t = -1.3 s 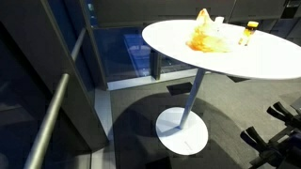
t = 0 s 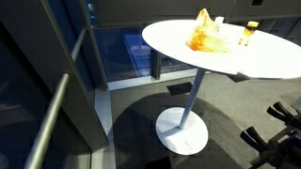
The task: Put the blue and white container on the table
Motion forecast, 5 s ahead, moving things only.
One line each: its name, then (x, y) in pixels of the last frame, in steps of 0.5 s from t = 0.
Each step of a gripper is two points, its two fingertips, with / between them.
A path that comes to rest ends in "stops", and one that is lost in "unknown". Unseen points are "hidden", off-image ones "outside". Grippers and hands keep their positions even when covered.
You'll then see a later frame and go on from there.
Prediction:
blue and white container: (226, 37) (226, 37) (226, 37) (226, 37) (226, 37) (226, 37) (226, 37) (226, 37) (241, 25) (260, 18) (275, 26)
black robot gripper: outside (234, 9)/(250, 3) (226, 23)/(246, 13) (224, 26)/(247, 22) (222, 30)/(244, 27) (219, 33)/(238, 34) (217, 36)/(234, 39) (219, 37)/(232, 39) (234, 26)/(248, 26) (252, 20)/(267, 18) (267, 29)/(283, 26)

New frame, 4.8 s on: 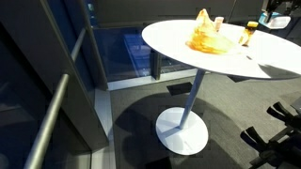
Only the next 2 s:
blue and white container: (274, 21) (277, 35) (277, 40) (276, 45) (276, 49)
black robot gripper: (266, 23)/(282, 20) (269, 38)/(284, 34) outside outside outside

